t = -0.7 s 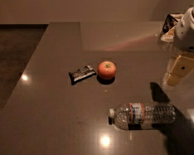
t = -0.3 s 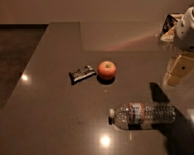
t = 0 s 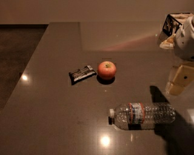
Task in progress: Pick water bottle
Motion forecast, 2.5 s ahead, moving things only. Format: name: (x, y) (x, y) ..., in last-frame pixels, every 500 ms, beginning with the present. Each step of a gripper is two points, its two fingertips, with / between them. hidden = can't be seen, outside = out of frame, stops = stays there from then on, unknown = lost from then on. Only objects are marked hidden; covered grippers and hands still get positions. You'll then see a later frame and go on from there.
clear plastic water bottle: (143, 113) (143, 113) (143, 113) (143, 114) (140, 115) (152, 97)
robot gripper: (160, 46)/(169, 96) (154, 69)/(170, 126) (147, 88)/(165, 141) (143, 100)/(157, 143) (142, 104)/(149, 130) (153, 85)/(160, 112)

